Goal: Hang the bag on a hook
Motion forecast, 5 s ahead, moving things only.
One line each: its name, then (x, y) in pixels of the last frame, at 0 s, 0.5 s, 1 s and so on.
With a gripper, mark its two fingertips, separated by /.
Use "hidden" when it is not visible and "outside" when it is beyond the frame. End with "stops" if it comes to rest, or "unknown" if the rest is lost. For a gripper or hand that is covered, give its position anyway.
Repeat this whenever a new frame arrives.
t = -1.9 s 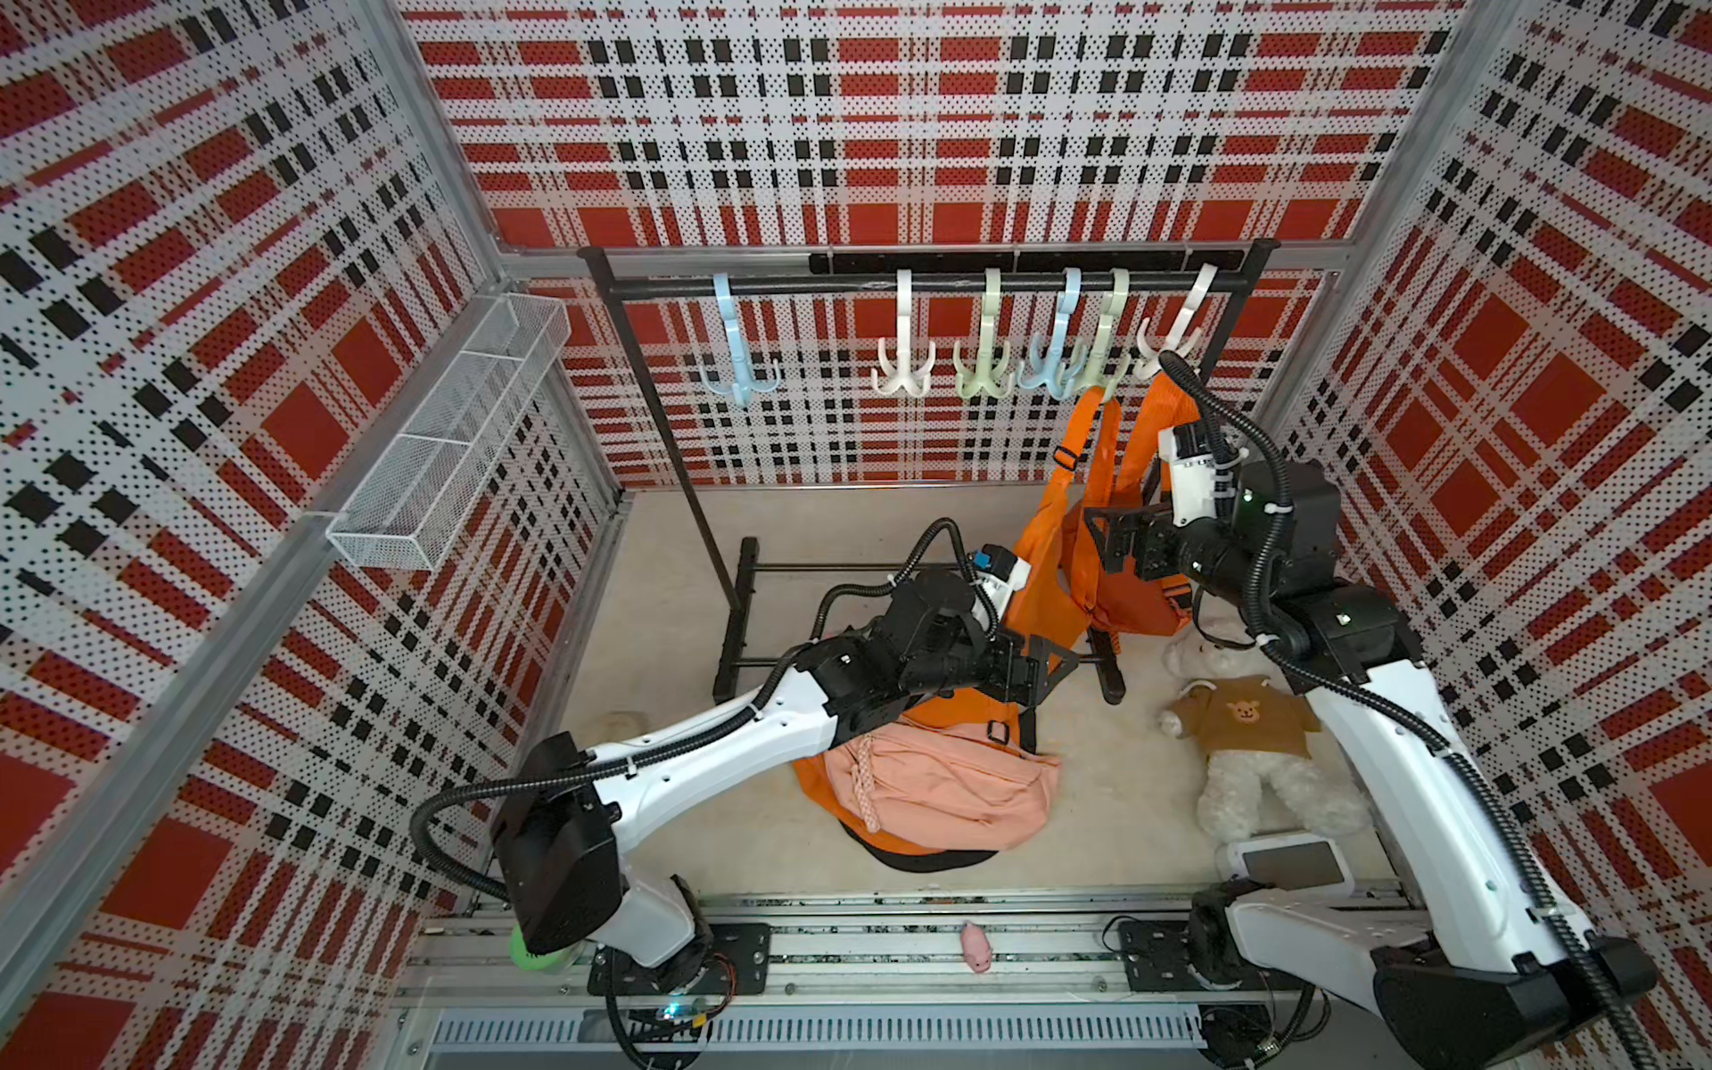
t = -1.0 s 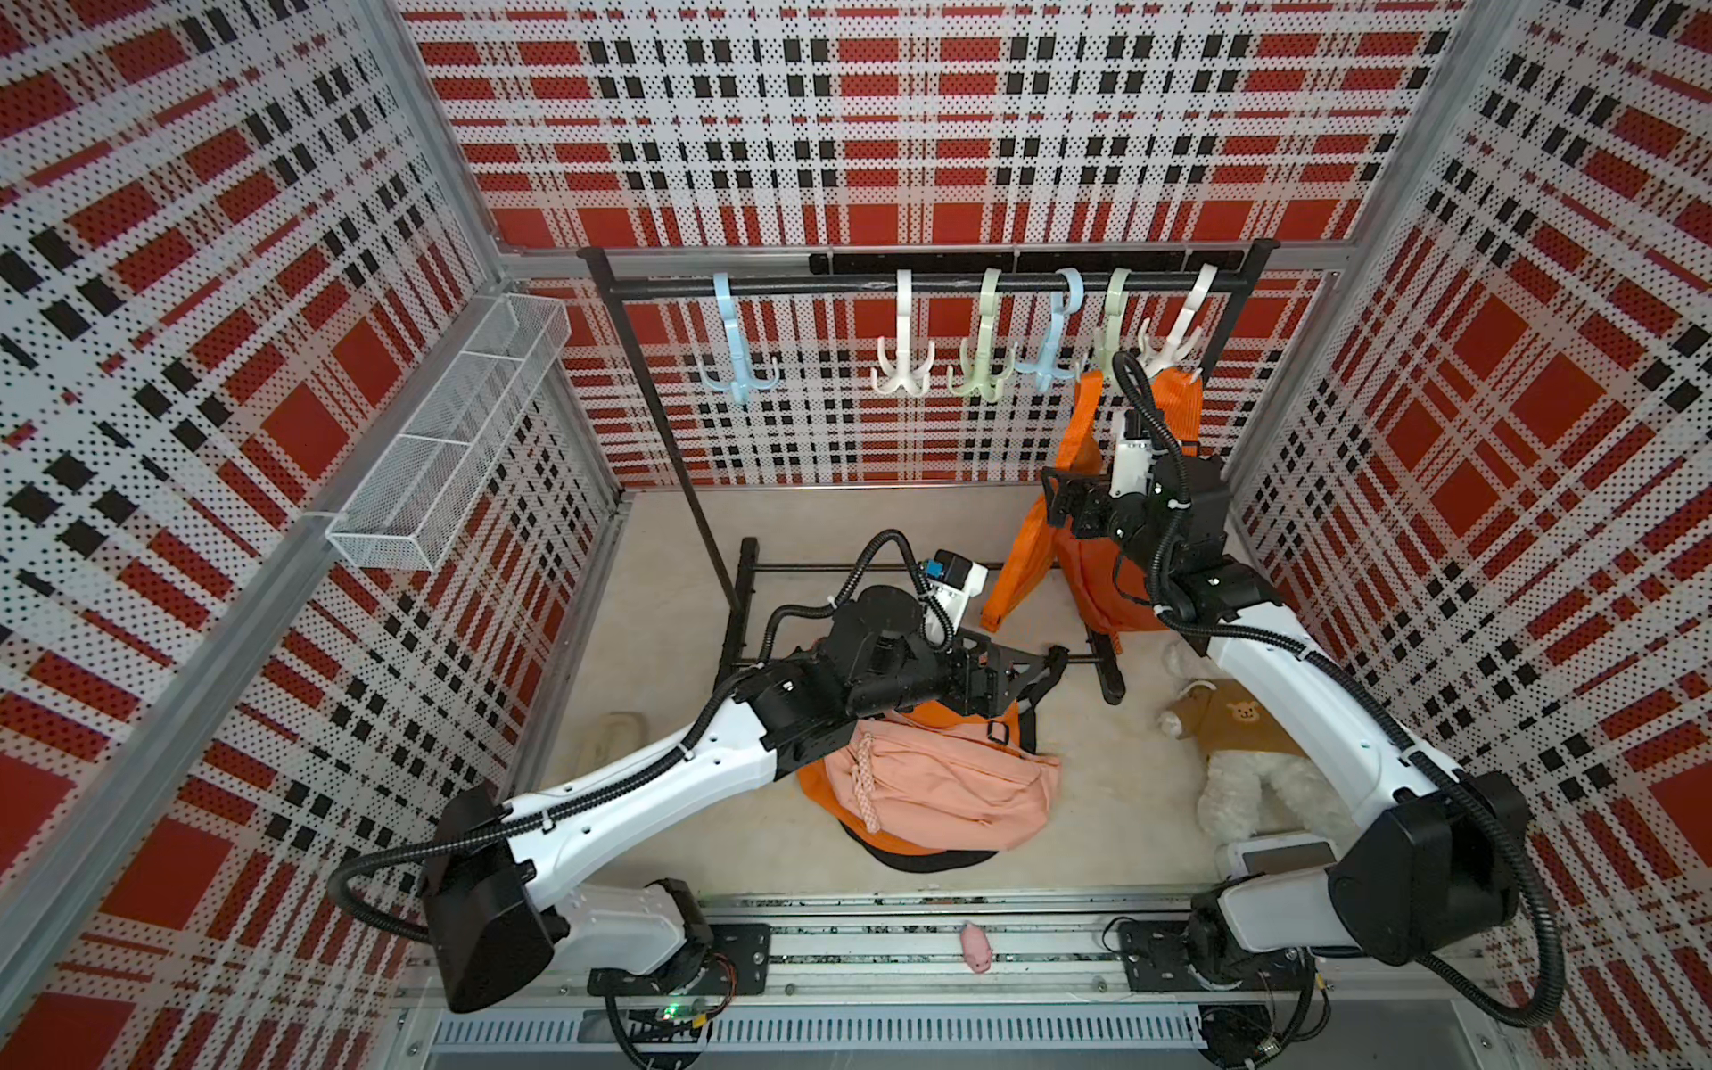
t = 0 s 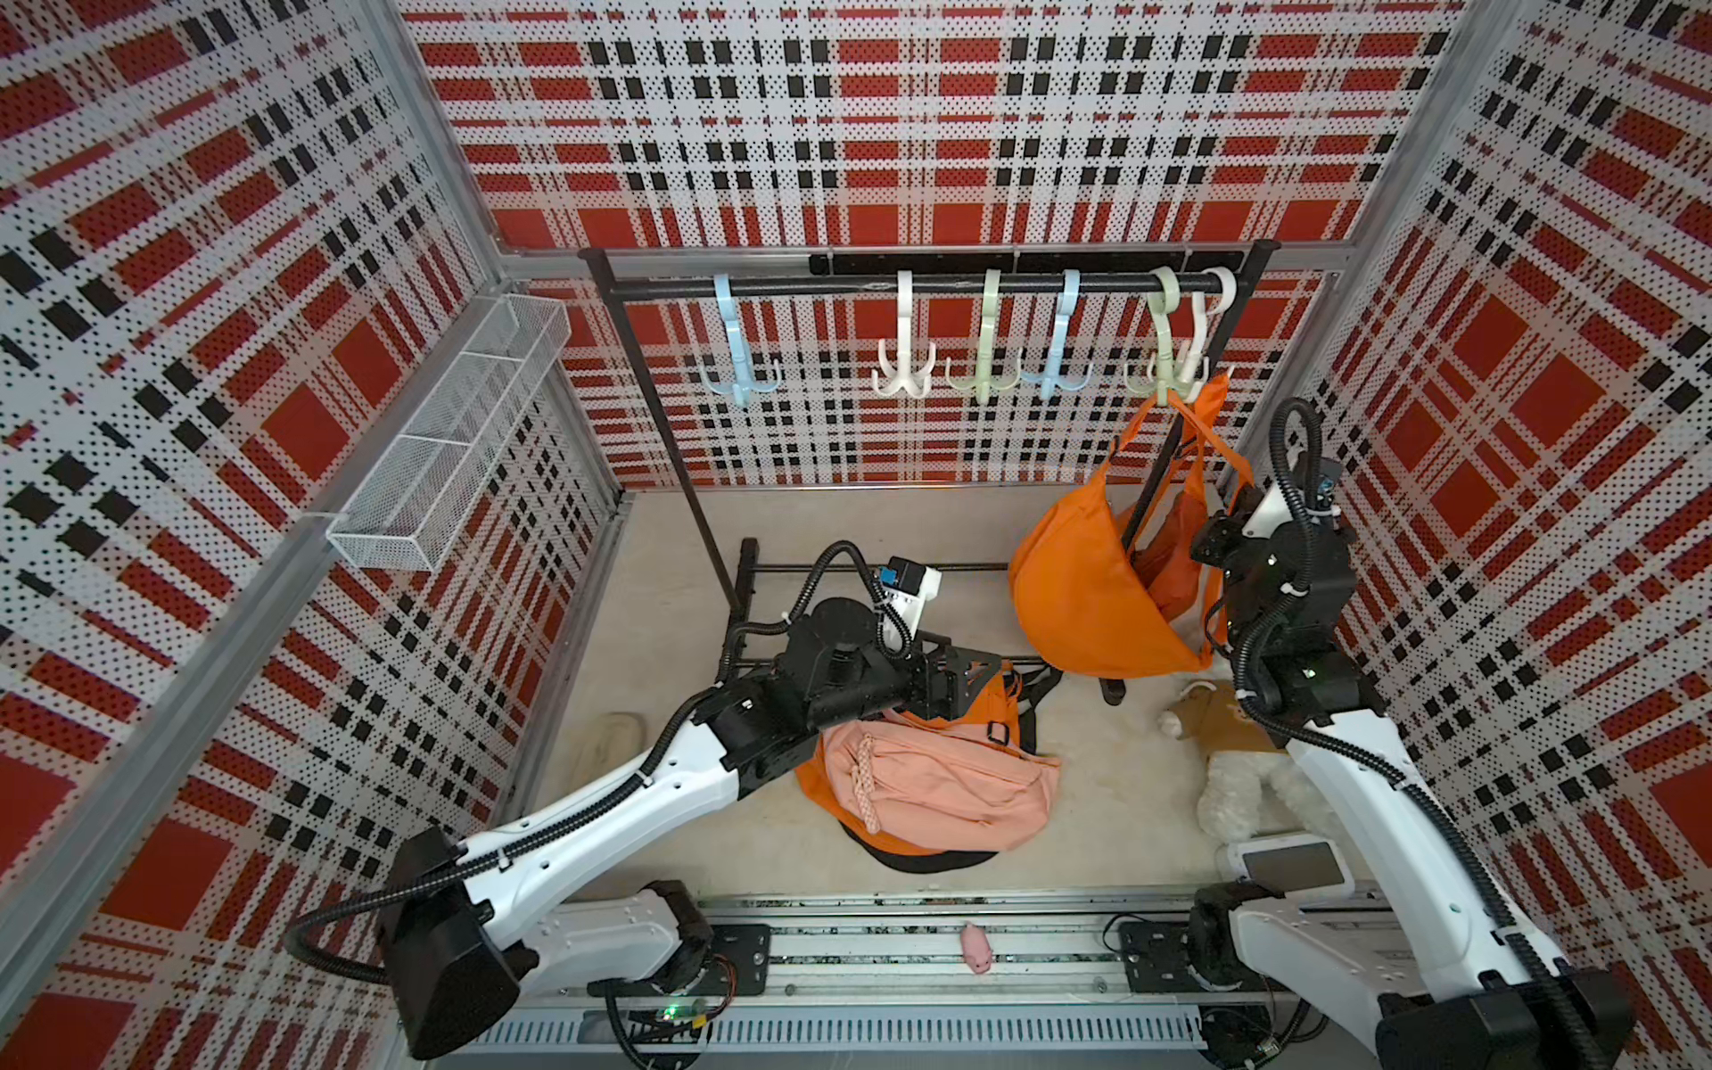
orange sling bag: (1097, 586) (1099, 564) (1094, 533) (1083, 531) (1072, 550) stops
pink sling bag: (939, 786) (939, 786) (932, 780) (922, 776) (912, 778) (929, 736) (956, 664) (952, 673) (940, 669) (926, 664) (929, 709)
robot's left gripper: (950, 641)/(998, 661) (924, 647)/(970, 665) (842, 655)/(887, 663) (752, 685)/(787, 667) (744, 684)/(777, 665) (761, 670)/(796, 660) (891, 680)/(944, 693) (940, 632)/(992, 640) (958, 632)/(967, 634) (945, 627)/(947, 629) (916, 709)/(909, 722)
robot's right gripper: (1243, 486)/(1246, 487) (1181, 501)/(1255, 515) (1119, 571)/(1198, 559) (941, 806)/(979, 738) (932, 818)/(964, 763) (954, 754)/(956, 751) (995, 678)/(998, 676) (964, 681)/(967, 679) (958, 691)/(981, 673) (1072, 652)/(1145, 612) (1062, 690)/(1110, 622)

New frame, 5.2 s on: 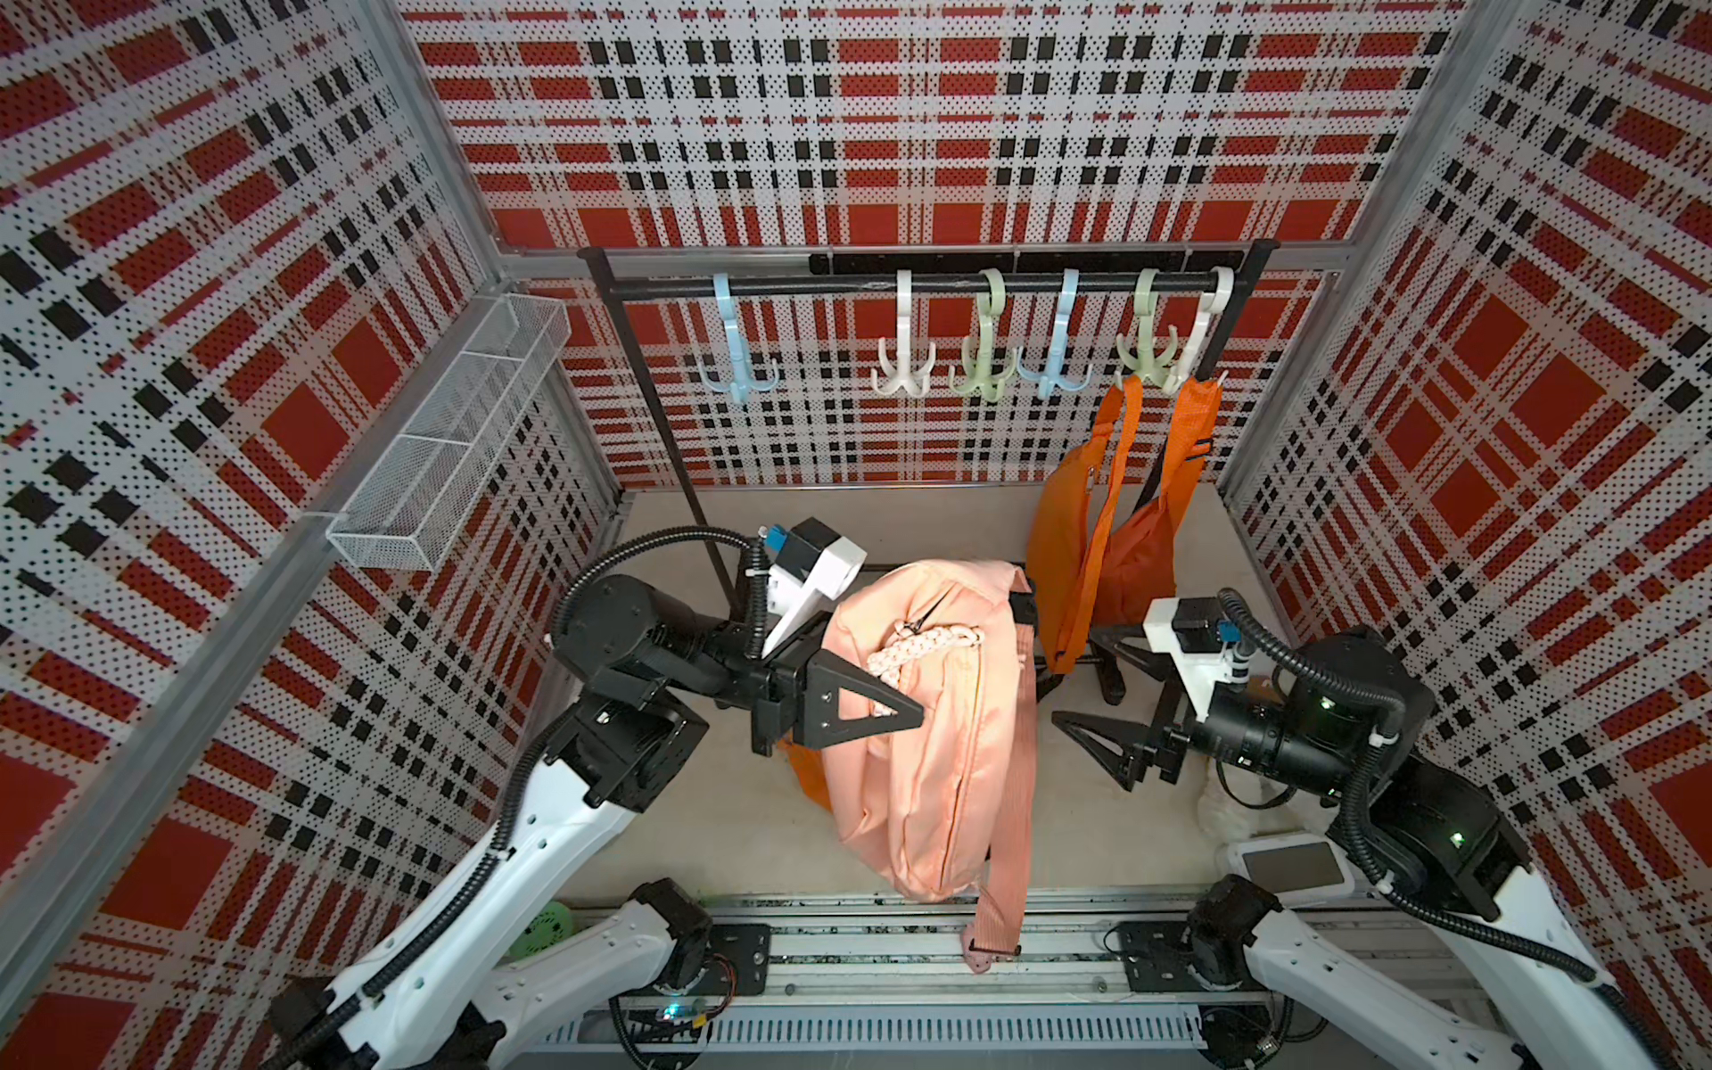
pink sling bag: (931, 728) (925, 724) (910, 711) (943, 661) (982, 594) (971, 551) (975, 539) (988, 548) (978, 548) (994, 567) (1010, 561)
robot's left gripper: (923, 707)/(916, 718) (916, 712)/(909, 724) (894, 699)/(887, 712) (916, 675)/(914, 688) (993, 627)/(998, 639) (963, 567)/(971, 579) (998, 567)/(1007, 577) (1008, 557)/(1017, 565) (994, 551)/(1004, 558) (993, 556)/(1002, 561) (1006, 590)/(1059, 621)
robot's right gripper: (1050, 711)/(1086, 633) (1006, 699)/(1035, 628) (1005, 690)/(1006, 688) (1094, 556)/(1097, 554) (1107, 431)/(1110, 430) (1072, 384)/(1075, 383) (1056, 385)/(1059, 383) (1050, 372)/(1053, 370) (1052, 409)/(1091, 386) (1080, 429)/(1129, 405) (1103, 466)/(1190, 429)

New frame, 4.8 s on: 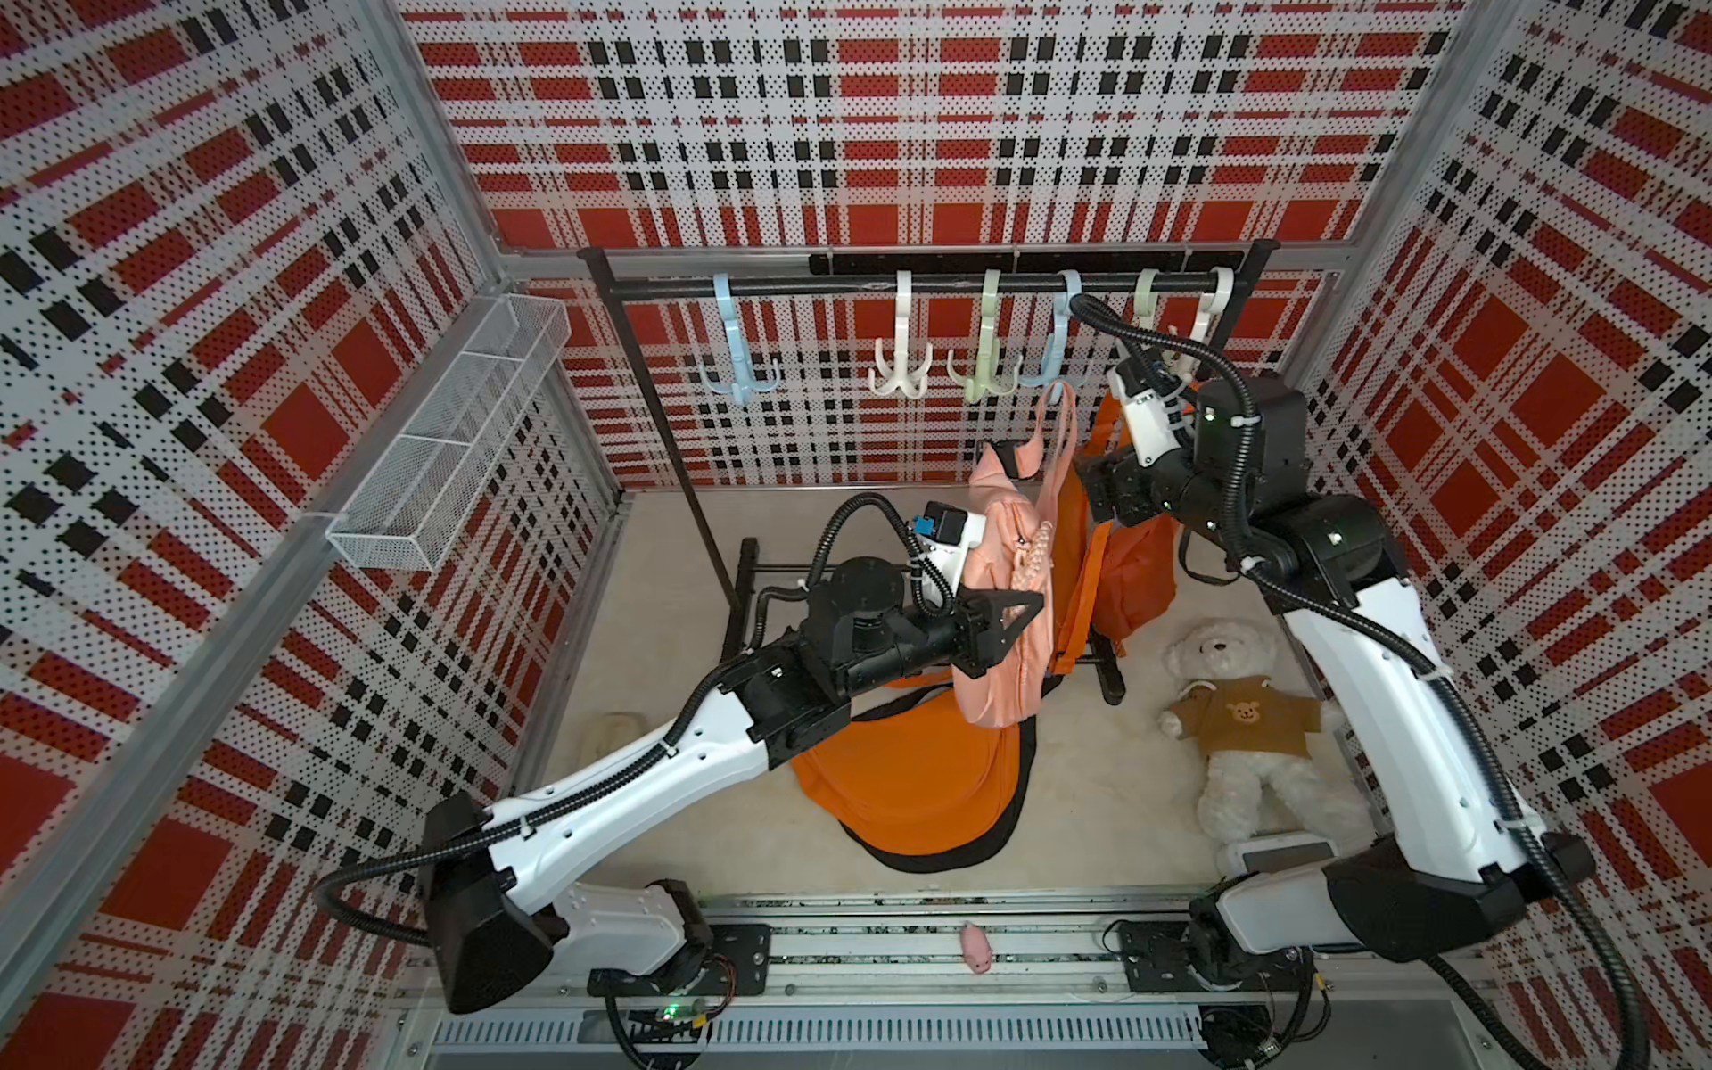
pink sling bag: (1009, 583) (1014, 516) (1009, 492) (1005, 563) (1025, 534) (1063, 564) stops
green hook: (984, 345) (1006, 348) (1009, 348) (1000, 345) (1017, 346) (1063, 348) stops
light blue hook: (1054, 342) (1049, 321) (1049, 318) (1045, 337) (1059, 340) (1104, 348) stops
robot's left gripper: (1016, 586)/(1043, 601) (988, 595)/(1055, 636) (931, 603)/(998, 646) (859, 599)/(928, 635) (816, 612)/(886, 647) (830, 618)/(899, 651) (883, 585)/(951, 621) (1004, 432)/(1056, 452) (1046, 370)/(1065, 375) (1020, 382)/(1073, 396) (1011, 342)/(1052, 352)
robot's right gripper: (1077, 462)/(1151, 428) (1118, 484)/(1212, 445) (1063, 542)/(1140, 506) (981, 512)/(1044, 489) (1038, 486)/(1046, 484) (1114, 499)/(1123, 498) (1108, 508)/(1123, 506) (1098, 511)/(1108, 509) stops

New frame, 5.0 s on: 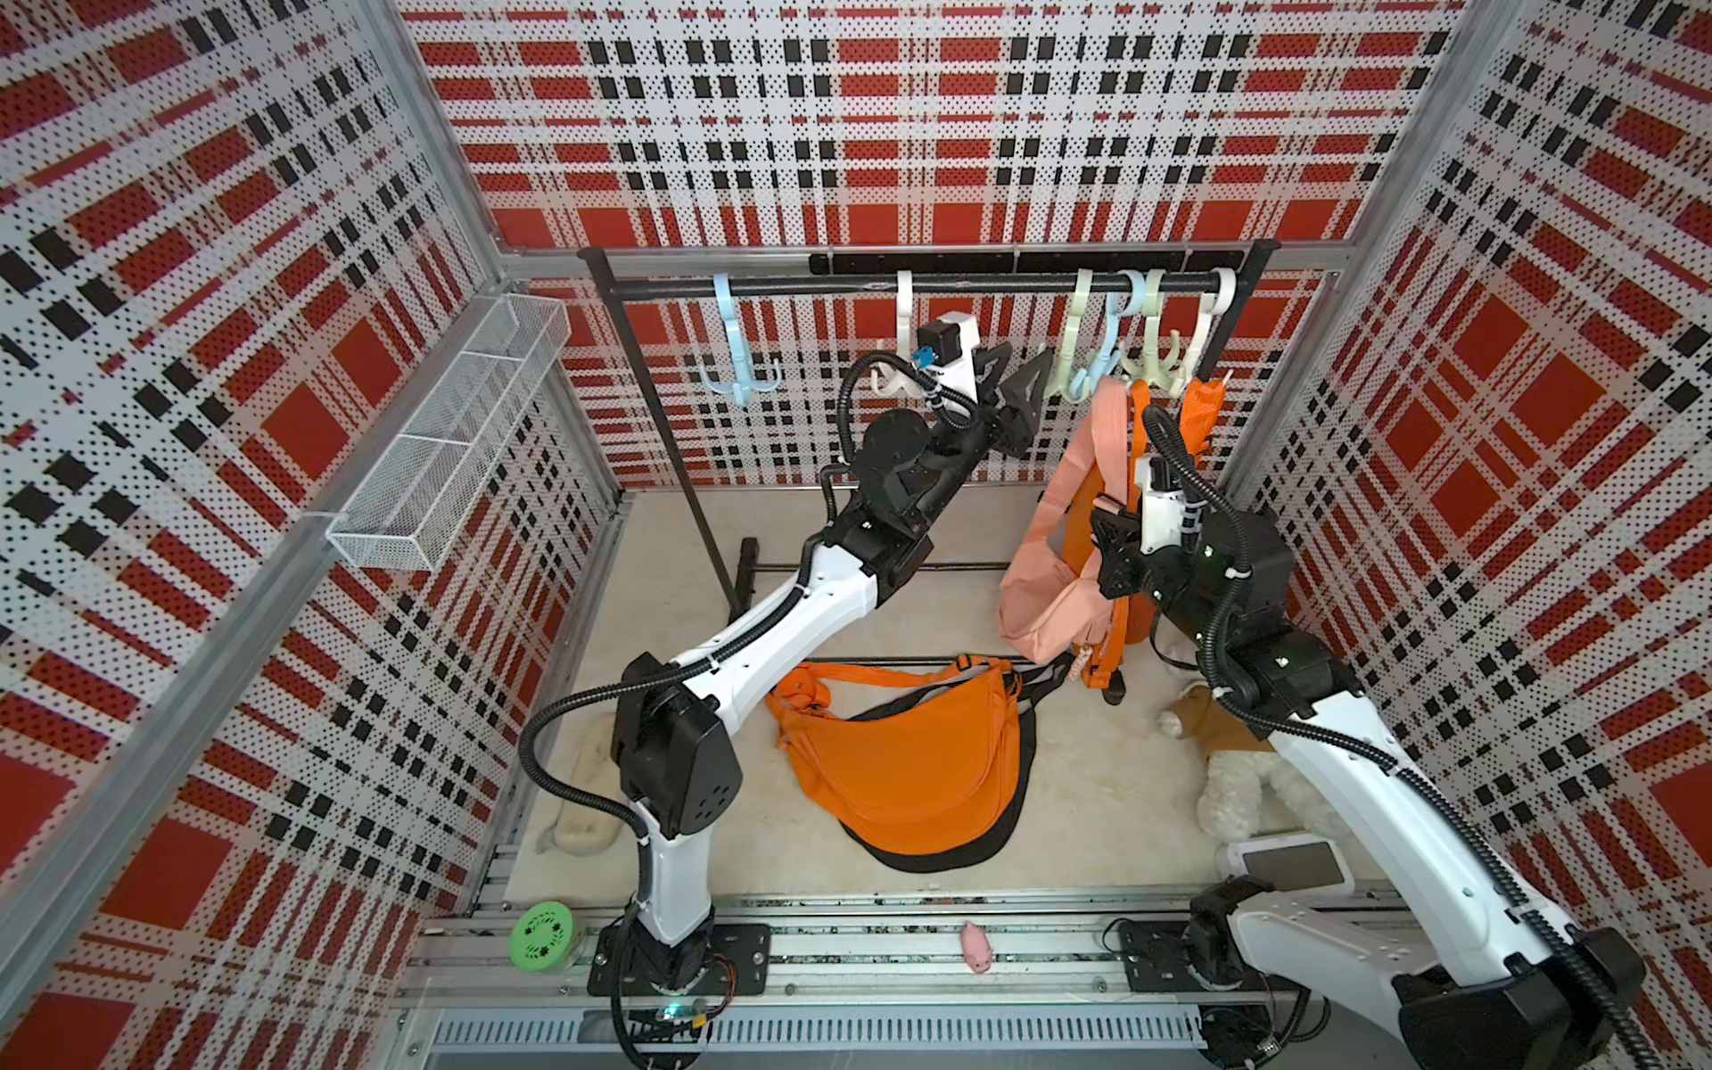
pink sling bag: (1059, 570) (1061, 572) (1062, 572) (1062, 572) (1063, 571) (1039, 544) (1039, 520) stops
orange crescent bag: (909, 762) (909, 762) (909, 762) (909, 762) (909, 762) (909, 762) (909, 762) (906, 762) (899, 759) (894, 752) (897, 717)
green hook: (1065, 348) (1067, 348) (1058, 348) (1034, 348) (1013, 347) (998, 340) stops
robot's left gripper: (1011, 342)/(1052, 352) (1038, 347)/(1064, 354) (1042, 364)/(1051, 366) (1010, 361)/(1019, 363) (989, 366)/(999, 368) (971, 390)/(1033, 414) (950, 409)/(1033, 448) (825, 613)/(896, 641) (677, 715)/(734, 716) (705, 694)/(769, 698) (737, 674)/(805, 682)
robot's right gripper: (1092, 515)/(1102, 513) (1095, 517)/(1105, 515) (1095, 518)/(1104, 515) (1099, 519)/(1108, 517) (1103, 518)/(1113, 516) (1086, 525)/(1149, 510) (1085, 557)/(1162, 530) (1010, 711)/(1063, 651) (924, 830)/(948, 770) (912, 811)/(921, 786) (936, 723)/(938, 721)

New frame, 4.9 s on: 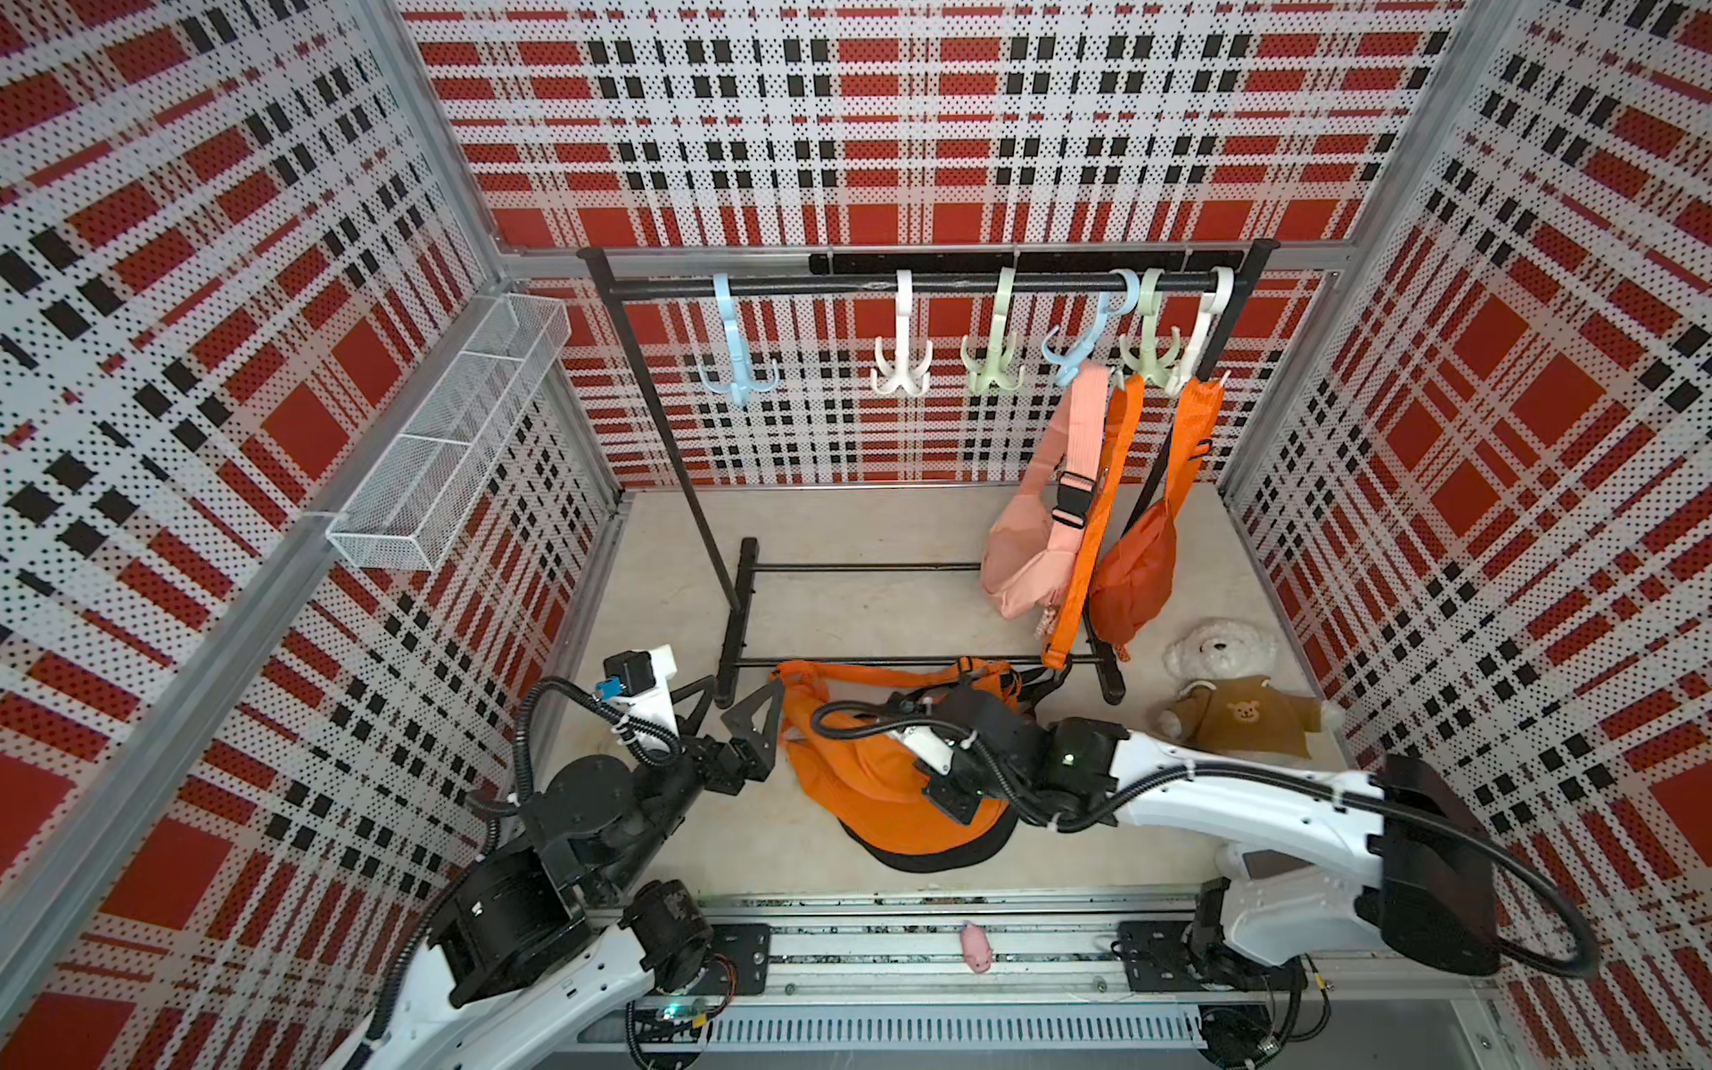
orange crescent bag: (891, 746) (915, 637) (912, 637) (926, 634) (885, 634) (871, 647) (867, 667) (862, 681) (860, 688) (854, 686) (839, 659)
robot's left gripper: (719, 679)/(784, 684) (858, 682)/(924, 704) (917, 655)/(974, 666) (943, 649)/(958, 651) (879, 619)/(884, 620) (840, 632)/(844, 636) (830, 650)/(833, 654) (819, 661)/(821, 666) (808, 677)/(810, 681) (807, 674)/(809, 678) (769, 656)/(773, 660)
robot's right gripper: (918, 765)/(920, 762) (954, 678)/(956, 676) (946, 681)/(948, 679) (936, 693)/(939, 691) (965, 699)/(1020, 640) (1003, 656)/(1068, 612) (972, 605)/(1031, 570) (921, 560)/(978, 532) (980, 487)/(1039, 479) (1039, 469)/(1063, 464) (1039, 461)/(1048, 456)

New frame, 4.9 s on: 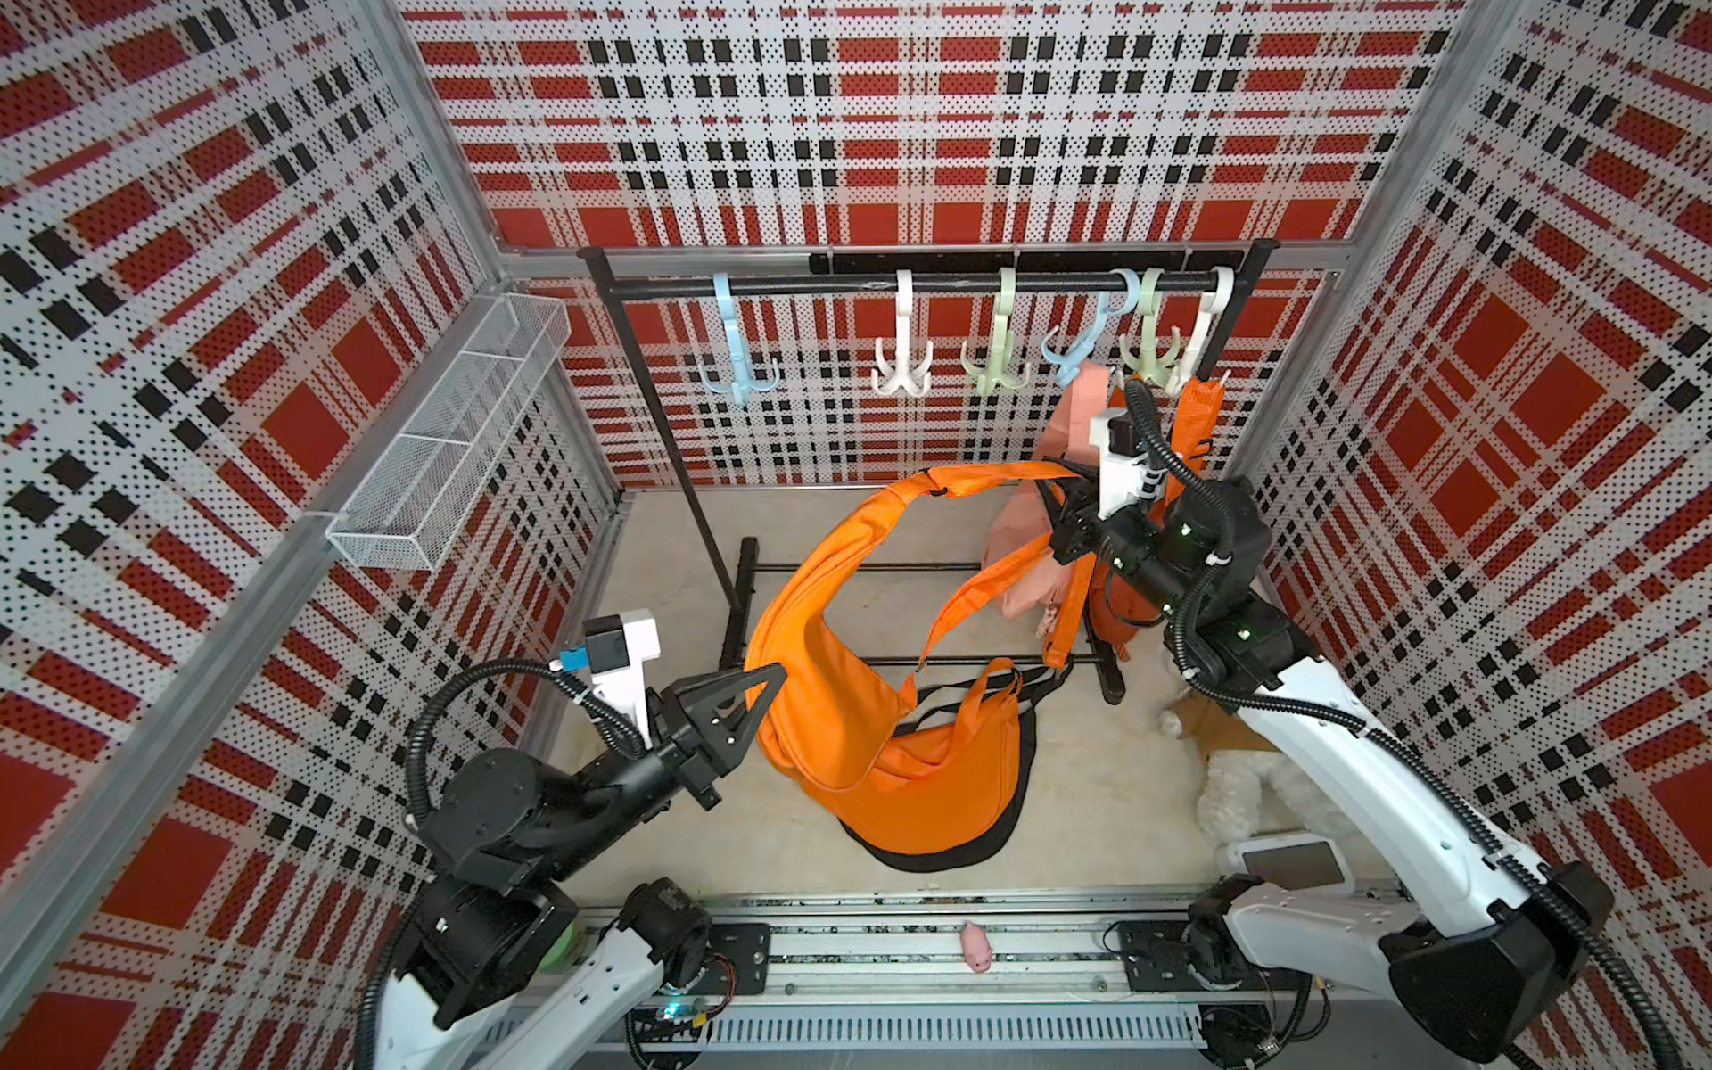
orange crescent bag: (835, 669) (856, 619) (885, 588) (896, 563) (898, 551) (911, 562) (926, 591) (979, 511) (958, 519) (974, 535) (979, 535)
robot's left gripper: (780, 663)/(783, 667) (785, 612)/(789, 615) (879, 594)/(885, 597) (857, 564)/(863, 567) (875, 544)/(881, 546) (889, 557)/(895, 558) (900, 601)/(911, 604) (892, 614)/(942, 631) (858, 638)/(910, 658) (772, 656)/(822, 666) (787, 664)/(839, 677)
robot's right gripper: (1034, 465)/(1044, 461) (1009, 436)/(1011, 434) (996, 401)/(999, 400) (996, 399)/(999, 398) (990, 404)/(992, 403) (985, 424)/(987, 423) (979, 460)/(1007, 448) (1014, 467)/(1074, 442) (994, 544)/(1057, 513) (949, 561)/(1007, 528) (976, 522)/(979, 522)

